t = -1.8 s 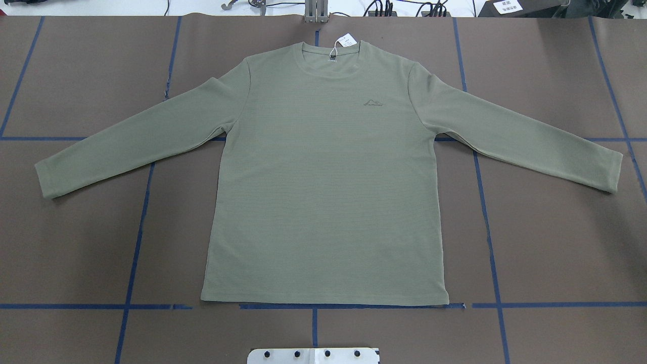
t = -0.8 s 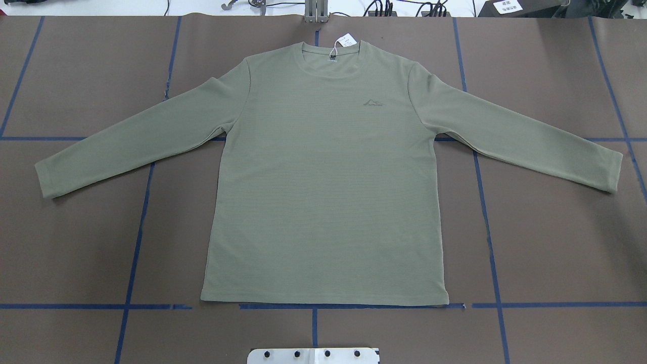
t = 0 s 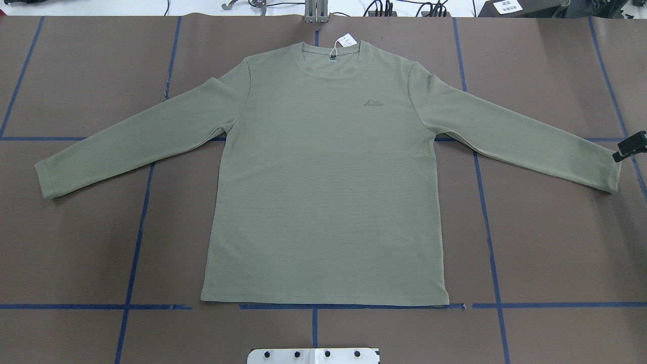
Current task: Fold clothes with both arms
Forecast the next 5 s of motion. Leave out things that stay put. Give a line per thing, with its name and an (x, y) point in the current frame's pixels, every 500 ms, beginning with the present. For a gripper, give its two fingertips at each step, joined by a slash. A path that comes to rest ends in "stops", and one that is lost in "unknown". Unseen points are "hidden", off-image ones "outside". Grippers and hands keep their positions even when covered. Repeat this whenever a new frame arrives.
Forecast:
robot's right gripper: (614, 159)/(646, 158) (600, 156)/(630, 157) (604, 161)/(630, 162) (610, 163)/(623, 164) (612, 155)/(613, 155) (613, 154)/(613, 154) (607, 150)/(616, 151) (607, 152)/(622, 154) (608, 155)/(626, 157) (611, 157)/(622, 158) (609, 153)/(610, 153)

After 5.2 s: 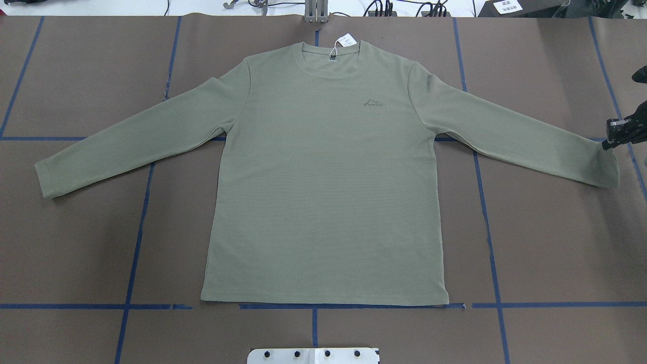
green long-sleeve shirt: (328, 173) (319, 173) (306, 174) (301, 175) stops
robot's left gripper: outside outside outside outside outside outside outside/(25, 147) (19, 157)/(44, 160) (30, 165)/(52, 168) (33, 169)/(51, 171) (50, 163)/(51, 163)
robot's right gripper: (602, 147)/(603, 147) (515, 126)/(516, 126) (364, 102)/(365, 102) (241, 111)/(242, 111) (211, 123)/(221, 129) (185, 107)/(222, 128) (250, 101)/(284, 123) (275, 102)/(308, 125) (320, 94)/(351, 119) (332, 93)/(363, 118) (332, 94)/(363, 119)

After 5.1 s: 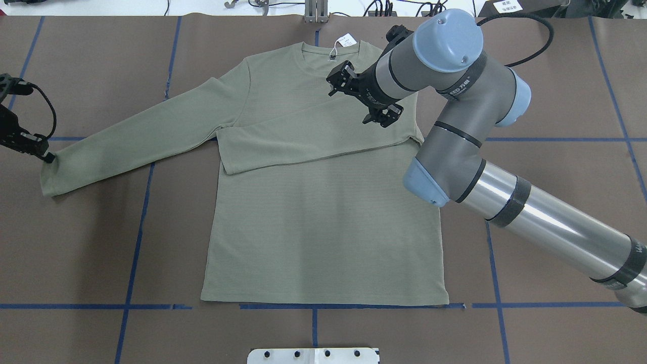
green long-sleeve shirt: (300, 176) (307, 176) (319, 178) (325, 181) stops
robot's left gripper: (53, 160)/(54, 160) (97, 128)/(97, 128) (247, 99)/(248, 98) (374, 115)/(375, 115) (413, 130)/(415, 129) (396, 135)/(429, 116) (322, 141)/(358, 125) (272, 149)/(308, 138) stops
robot's right gripper: (333, 94)/(363, 119) (374, 99)/(404, 123) (464, 99)/(496, 119) (509, 104)/(542, 121) (516, 107)/(549, 123) (506, 114)/(540, 130) (446, 159)/(479, 177) (404, 245)/(434, 265) (413, 281)/(442, 302) (428, 289)/(457, 309) (431, 291)/(457, 310)

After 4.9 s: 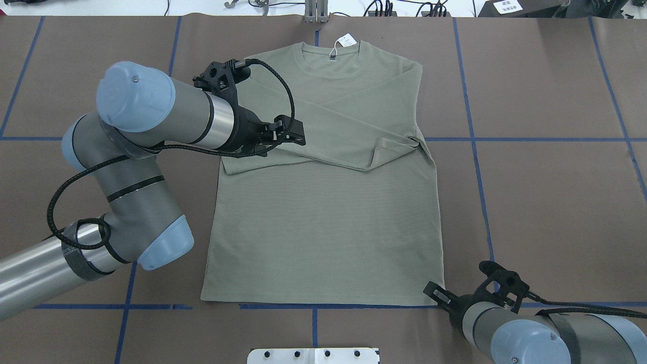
green long-sleeve shirt: (326, 181) (326, 181) (326, 181) (326, 181) (326, 181) (326, 181) (326, 181) (326, 182) (327, 184) (327, 202) (328, 181)
robot's left gripper: (268, 151)/(303, 140) (267, 151)/(302, 141) (264, 152)/(299, 142) (255, 163)/(289, 149) (211, 240)/(245, 228) (196, 289)/(225, 279) (191, 298)/(219, 289) (205, 299)/(209, 297) (205, 306)/(206, 306) (195, 333)/(196, 332) (204, 258)/(205, 258)
robot's right gripper: (431, 291)/(457, 310) (432, 293)/(453, 308) (441, 298)/(444, 300) (441, 298)/(442, 299) (442, 298)/(443, 299) (444, 298)/(445, 299) (444, 299)/(445, 299) (444, 299)/(445, 299) (449, 303)/(450, 304) (467, 316)/(468, 317) (465, 262)/(466, 262)

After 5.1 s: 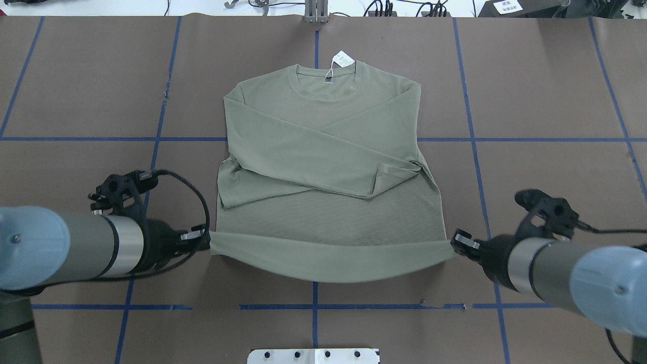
green long-sleeve shirt: (328, 175) (327, 154) (325, 144) (324, 137) (321, 129) (322, 128) (322, 129) (322, 129) (322, 129) (322, 129) (331, 138)
robot's left gripper: (206, 245)/(207, 244) (212, 156)/(212, 156) (211, 106)/(211, 105) (213, 86)/(214, 86) (211, 73)/(212, 73) (213, 72)/(213, 72) (210, 73)/(221, 69) (209, 72)/(224, 66) stops
robot's right gripper: (459, 249)/(460, 250) (438, 160)/(439, 161) (438, 112)/(439, 113) (421, 93)/(422, 93) (419, 82)/(420, 82) (419, 81)/(420, 81) (412, 77)/(424, 81) (414, 104)/(436, 114) (414, 154)/(436, 170) (417, 165)/(438, 182) (422, 175)/(431, 182)

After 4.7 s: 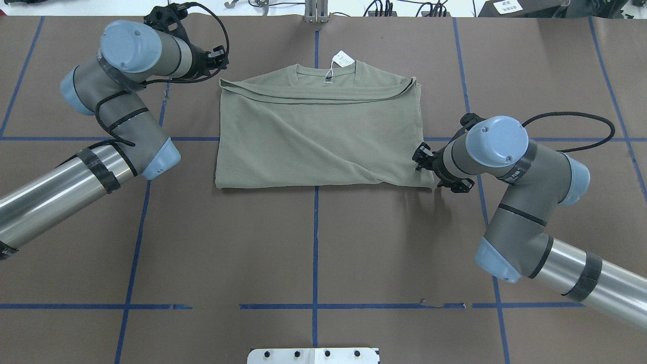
green long-sleeve shirt: (322, 129) (335, 142) (347, 154) (374, 196) (406, 254) (406, 256) (406, 256) (406, 256) (390, 244) (368, 221) (345, 195)
robot's left gripper: (210, 72)/(225, 66) (212, 70)/(227, 64) (230, 82)/(244, 74) (262, 133)/(278, 121) (278, 189)/(296, 174) (276, 224)/(294, 209) (275, 226)/(290, 213) (275, 222)/(285, 213) (272, 193)/(273, 192) (259, 111)/(260, 110) (260, 69)/(261, 68)
robot's right gripper: (419, 168)/(438, 184) (424, 178)/(425, 178) (442, 207)/(442, 208) (476, 302)/(477, 303) outside (447, 353)/outside (450, 290)/(487, 323) (450, 281)/(486, 313) (452, 274)/(486, 307) (449, 268)/(483, 301) (435, 253)/(468, 286)

